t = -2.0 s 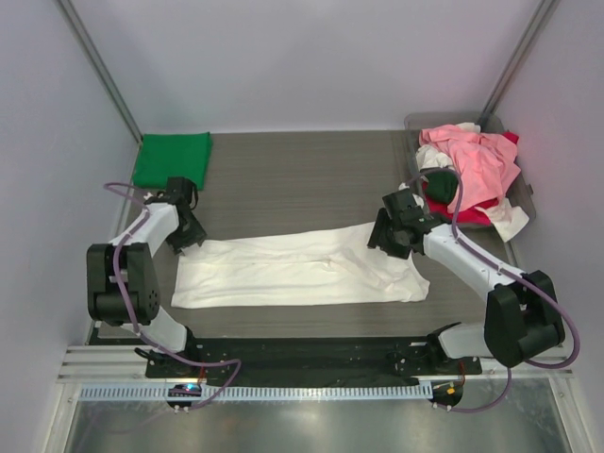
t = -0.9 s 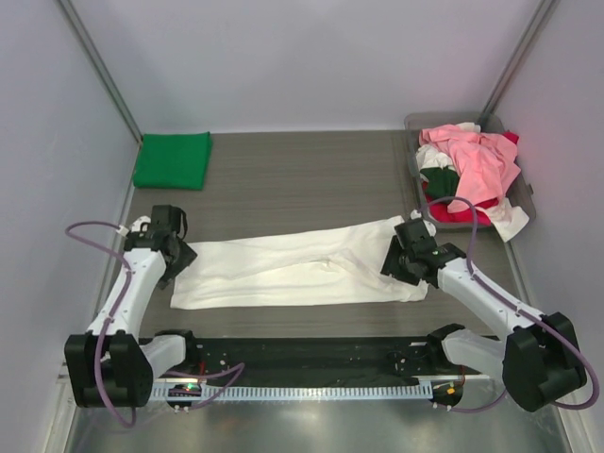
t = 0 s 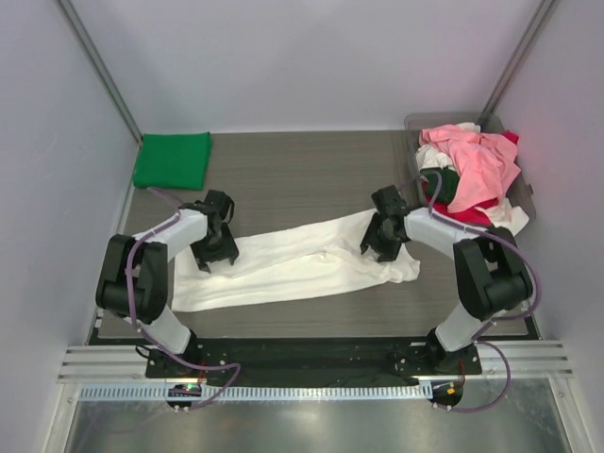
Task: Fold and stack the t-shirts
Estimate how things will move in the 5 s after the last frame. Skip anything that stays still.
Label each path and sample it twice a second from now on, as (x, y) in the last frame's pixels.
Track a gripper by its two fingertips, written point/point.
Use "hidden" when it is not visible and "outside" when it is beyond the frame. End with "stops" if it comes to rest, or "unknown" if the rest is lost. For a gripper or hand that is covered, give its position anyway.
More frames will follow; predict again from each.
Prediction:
white t-shirt with black print: (298, 263) (307, 250) (310, 242) (310, 242) (310, 242) (310, 242) (310, 242) (310, 242) (308, 237) (307, 216) (307, 205)
robot's left gripper: (213, 271)/(232, 263) (281, 293)/(301, 284) (302, 316)/(324, 306) (269, 296)/(297, 287) (262, 320)/(286, 313) (272, 338)/(295, 334) (274, 339)/(291, 335) (287, 332)/(289, 331) (284, 326)/(284, 326) (273, 269)/(273, 269) (277, 224)/(277, 224)
robot's right gripper: (364, 252)/(379, 259) (312, 159)/(325, 166) (305, 151)/(317, 160) (317, 135)/(335, 148) (347, 273)/(364, 279) (351, 325)/(363, 331) (354, 332)/(354, 332) (353, 332)/(353, 332) (355, 324)/(355, 324) (348, 252)/(348, 252) (349, 209)/(349, 209)

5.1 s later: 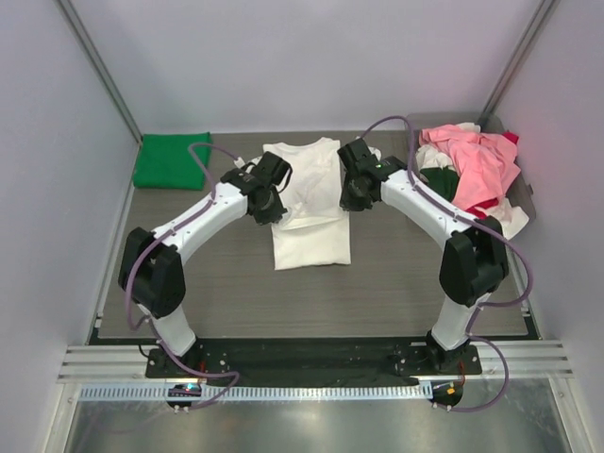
white t-shirt with black print: (308, 204) (308, 204) (308, 204) (308, 204) (308, 204) (308, 204) (308, 204) (306, 202) (308, 212) (309, 236) (310, 244)
robot's left gripper: (277, 220)/(277, 220) (278, 222)/(279, 222) (258, 187)/(268, 182) (267, 246)/(280, 242) (265, 264)/(280, 256) (270, 270)/(282, 263) (276, 271)/(285, 266) (279, 266)/(279, 266) (280, 266)/(280, 266) (280, 293)/(280, 293) (275, 265)/(275, 265)
robot's right gripper: (348, 208)/(348, 208) (346, 212)/(346, 212) (334, 162)/(354, 168) (341, 240)/(361, 244) (344, 258)/(357, 262) (346, 259)/(348, 260) (343, 260)/(344, 260) (341, 259)/(342, 260) (351, 271)/(352, 271) (362, 285)/(363, 286) (362, 249)/(364, 249)

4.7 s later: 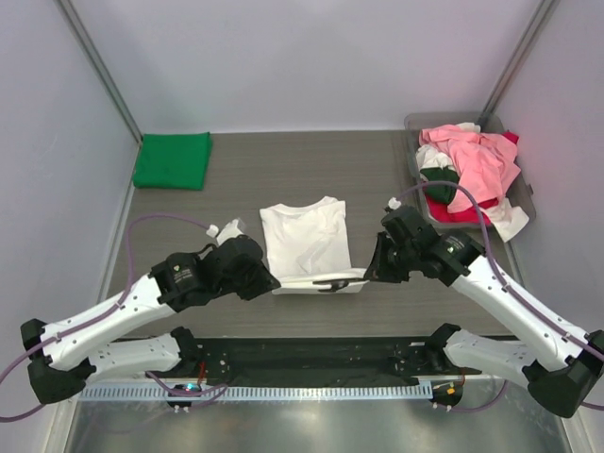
white t-shirt with black print: (310, 247) (309, 243) (308, 241) (308, 234) (309, 227) (309, 227) (308, 229) (300, 235) (290, 242) stops
robot's left gripper: (279, 282)/(279, 282) (269, 247)/(269, 247) (266, 222)/(266, 222) (263, 206)/(264, 206) (240, 210)/(257, 199) (265, 231)/(278, 224) (292, 260)/(302, 256) (269, 271)/(284, 266) (228, 240)/(255, 230) (241, 229)/(264, 219) (269, 216)/(270, 216)
robot's right gripper: (367, 276)/(368, 276) (359, 230)/(360, 230) (349, 209)/(350, 209) (338, 192)/(340, 192) (351, 198)/(375, 203) (347, 219)/(353, 221) (342, 259)/(342, 260) (349, 270)/(350, 271) (361, 261)/(374, 264) (365, 272)/(379, 274) (366, 273)/(379, 276)

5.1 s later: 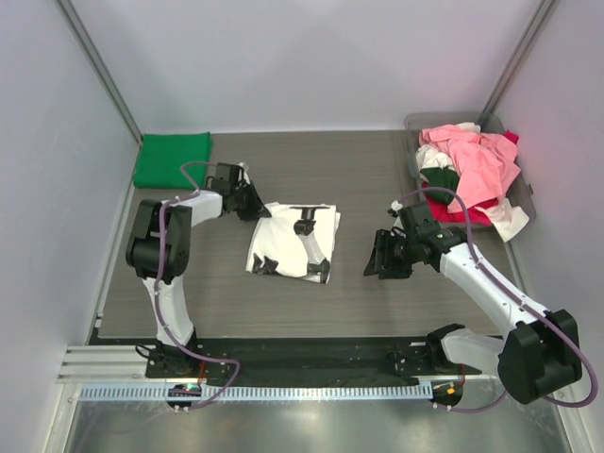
white t-shirt with black print: (293, 242) (238, 209) (201, 185) (186, 164) (184, 149) (183, 147) (177, 154) stops
robot's left gripper: (270, 215)/(270, 215) (226, 176)/(226, 176) (185, 143)/(185, 143) (178, 130)/(178, 130) (174, 108)/(174, 108) (172, 111)/(172, 111) (136, 127)/(161, 116) (117, 133)/(144, 115) (157, 168)/(184, 150) (199, 243)/(226, 230) (200, 255)/(226, 242)
robot's right gripper: (366, 273)/(379, 276) (364, 274)/(377, 276) (362, 278)/(375, 280) (362, 280)/(374, 283) (361, 282)/(374, 285) (361, 283)/(374, 286) (361, 284)/(373, 288) (358, 283)/(373, 286) (364, 281)/(384, 284) (363, 281)/(390, 286) (359, 282)/(385, 289)

